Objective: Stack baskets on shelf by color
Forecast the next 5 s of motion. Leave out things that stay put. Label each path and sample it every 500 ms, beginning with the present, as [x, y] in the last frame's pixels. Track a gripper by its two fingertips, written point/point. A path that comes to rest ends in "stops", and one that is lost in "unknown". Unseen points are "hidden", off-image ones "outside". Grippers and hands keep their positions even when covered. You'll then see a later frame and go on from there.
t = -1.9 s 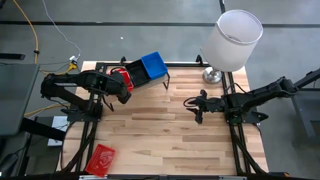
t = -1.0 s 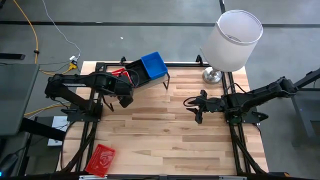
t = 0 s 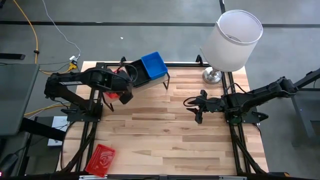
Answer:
red plastic basket: [115, 85] [122, 85] [126, 88] [124, 87] [115, 80] [111, 84] [116, 87] [121, 91] [125, 96] [123, 91] [122, 87]
red plastic basket: [117, 82] [117, 82] [117, 82] [117, 82] [117, 83] [118, 87] [121, 91] [124, 94] [126, 98] [124, 94] [123, 89]
robot's left gripper: [123, 86]/[123, 86] [125, 80]/[125, 80] [124, 100]/[124, 100] [125, 97]/[125, 97] [111, 90]/[111, 90] [107, 93]/[107, 93] [110, 97]/[110, 97] [115, 98]/[114, 99] [116, 100]/[116, 101] [116, 95]/[116, 96] [115, 93]/[114, 93]

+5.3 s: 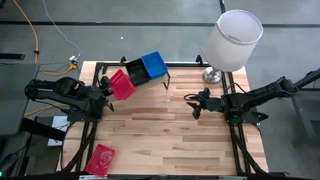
robot's left gripper: [114, 92]/[113, 92] [110, 90]/[110, 90] [109, 90]/[109, 90] [110, 86]/[110, 87] [126, 101]/[126, 101] [128, 94]/[128, 94] [128, 109]/[128, 109] [115, 148]/[115, 148] [109, 150]/[108, 153] [110, 145]/[108, 150] [109, 143]/[107, 148]
robot's right gripper: [186, 102]/[189, 98] [186, 102]/[189, 98] [186, 102]/[189, 98] [186, 102]/[189, 98] [187, 102]/[189, 98] [185, 104]/[187, 100] [182, 106]/[184, 102] [182, 111]/[184, 106] stops

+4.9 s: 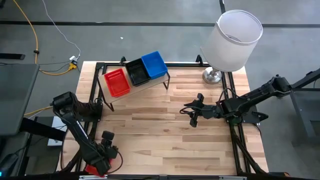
red plastic basket: [101, 161] [101, 160] [102, 159] [110, 158] [116, 152] [115, 120] [114, 89] [111, 74] [107, 84] [114, 84] [117, 84]
robot's left gripper: [109, 145]/[107, 149] [105, 143]/[105, 148] [109, 142]/[108, 146] [113, 141]/[112, 144] [123, 140]/[123, 140] [123, 99]/[123, 99] [117, 71]/[117, 71] [95, 68]/[95, 68] [96, 76]/[96, 76] [105, 76]/[105, 76] [104, 74]/[105, 76]

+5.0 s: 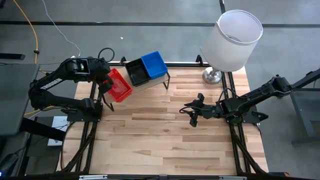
robot's left gripper: [104, 74]/[105, 76] [102, 70]/[105, 75] [103, 64]/[103, 64] [106, 72]/[106, 72] [108, 70]/[108, 70] [110, 70]/[110, 70] [112, 78]/[112, 78] [105, 90]/[105, 90] [106, 89]/[106, 89] [106, 83]/[106, 83] [106, 74]/[106, 74]

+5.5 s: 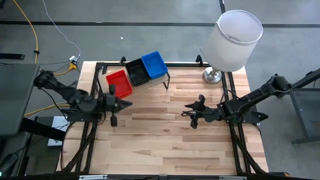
red plastic basket: [119, 84] [117, 82] [115, 80] stops
red plastic basket: [119, 85] [118, 83] [116, 81] stops
red plastic basket: [118, 84] [117, 82] [115, 79] stops
robot's left gripper: [133, 102]/[133, 102] [130, 113]/[130, 113] [126, 114]/[126, 114] [125, 112]/[125, 112] [125, 116]/[125, 116] [126, 115]/[126, 115] [127, 112]/[127, 112] stops
robot's right gripper: [182, 111]/[184, 107] [185, 109]/[186, 109] [195, 106]/[195, 106] [195, 105]/[195, 105] [195, 105]/[195, 105] [195, 105]/[195, 105] [195, 105]/[195, 105] [195, 110]/[195, 110] [197, 100]/[197, 100] [199, 103]/[199, 103] [200, 107]/[200, 107]

